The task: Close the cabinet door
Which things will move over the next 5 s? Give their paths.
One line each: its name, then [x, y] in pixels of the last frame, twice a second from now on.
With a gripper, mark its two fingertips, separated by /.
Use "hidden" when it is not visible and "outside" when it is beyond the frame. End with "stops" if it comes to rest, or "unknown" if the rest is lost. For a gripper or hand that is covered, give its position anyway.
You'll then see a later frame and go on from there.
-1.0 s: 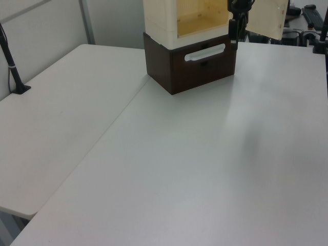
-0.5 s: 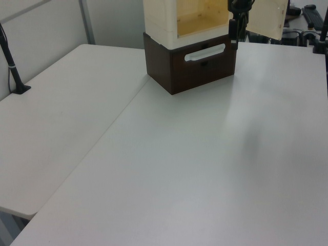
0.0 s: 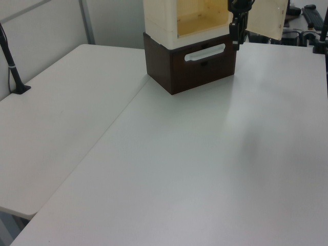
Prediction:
cream cabinet door: [258, 13] [258, 13] [258, 13] [258, 13] [258, 13] [258, 13] [258, 13] [243, 16] [218, 17] [204, 13] [204, 13]
gripper: [241, 43]/[236, 49] [238, 47]/[238, 47] [245, 25]/[245, 25] outside outside outside outside outside [225, 4]/[225, 4] outside outside

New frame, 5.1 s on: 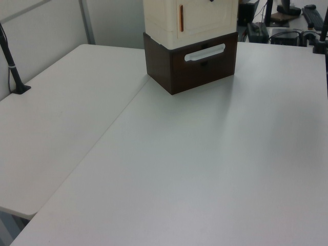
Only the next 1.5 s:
gripper: outside [207, 18]/[207, 19] [223, 42]/[223, 43] [244, 37]/[241, 42]

